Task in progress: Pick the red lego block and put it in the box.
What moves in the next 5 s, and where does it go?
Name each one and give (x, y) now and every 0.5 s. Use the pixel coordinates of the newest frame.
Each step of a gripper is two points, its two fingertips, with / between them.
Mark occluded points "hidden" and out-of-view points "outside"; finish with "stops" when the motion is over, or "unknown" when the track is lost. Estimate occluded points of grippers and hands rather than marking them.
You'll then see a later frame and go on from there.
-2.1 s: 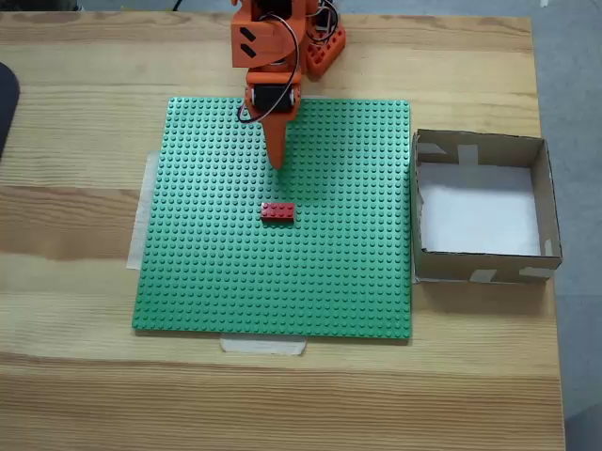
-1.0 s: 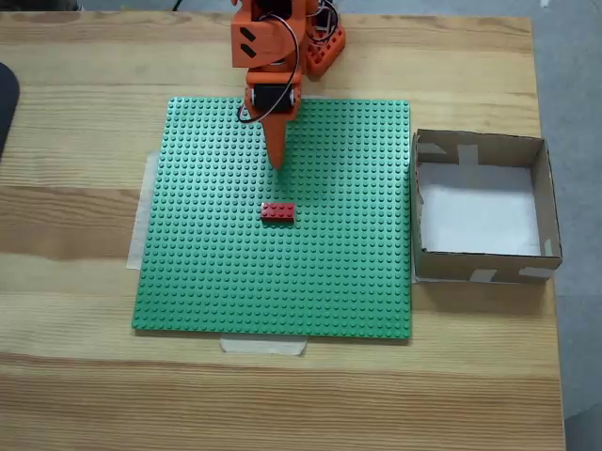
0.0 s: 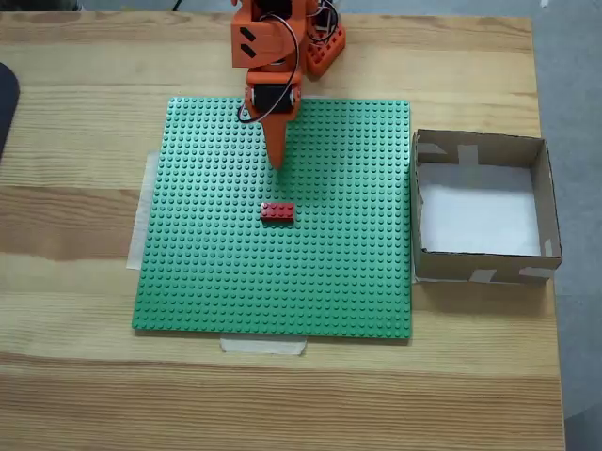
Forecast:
orange gripper: (277, 168)/(277, 165) (277, 168)/(277, 165) (277, 168)/(277, 165) (277, 168)/(277, 165) (277, 168)/(277, 165) (277, 168)/(277, 165) (273, 165)/(273, 163) (266, 161)/(266, 158) (259, 156)/(259, 153) (252, 161)/(252, 158) (256, 179)/(256, 175)

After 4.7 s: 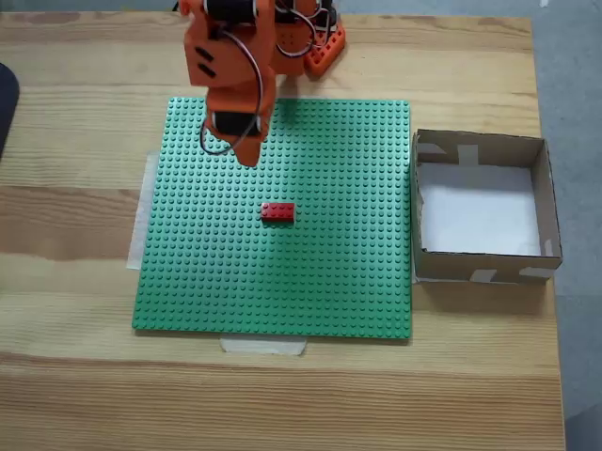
red lego block: (277, 211) (277, 211) (277, 211) (277, 211) (277, 211) (277, 211) (279, 212) (281, 213) (283, 213) (349, 189) (416, 164)
orange gripper: (250, 165)/(250, 163) (261, 189)/(261, 183) (266, 223)/(268, 193) (269, 226)/(271, 197) (272, 230)/(273, 202) (276, 233)/(276, 207) (278, 231)/(278, 208) (281, 229)/(281, 209) (283, 226)/(283, 210) (354, 200)/(348, 184) (424, 173)/(412, 158)

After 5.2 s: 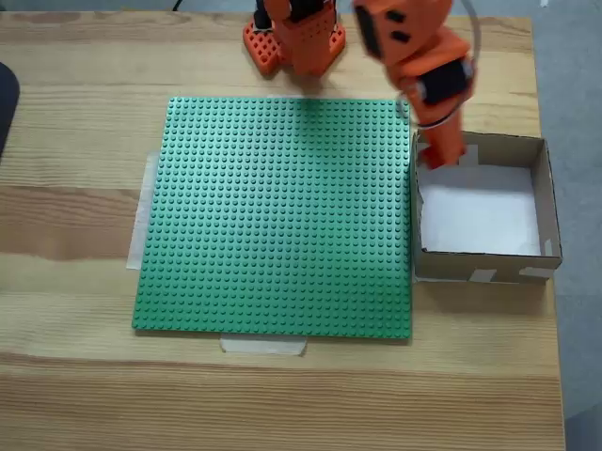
red lego block: (442, 154) (488, 122) (498, 148) (489, 180) (490, 185) (488, 186) (490, 206) (493, 226) (495, 238) stops
orange gripper: (452, 163)/(438, 148) (499, 130)/(483, 116) (508, 157)/(491, 143) (501, 189)/(485, 175) (502, 194)/(486, 180) (492, 189)/(477, 175) (461, 172)/(450, 161) (430, 156)/(423, 148) (377, 146)/(374, 142) (308, 150)/(307, 146) (274, 152)/(274, 148)

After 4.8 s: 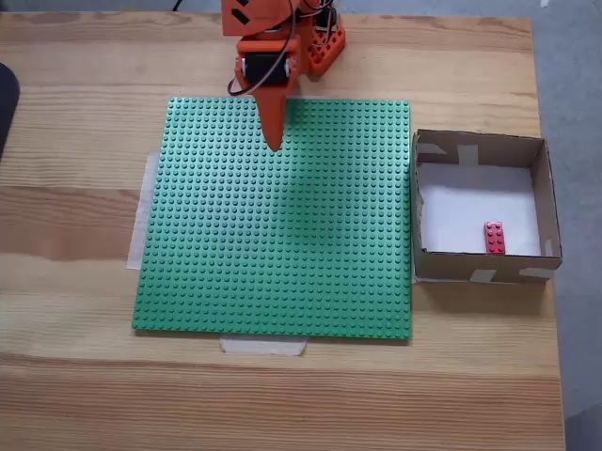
orange gripper: (275, 149)/(275, 146) (273, 156)/(273, 152) (272, 161)/(272, 157) (275, 162)/(275, 159) stops

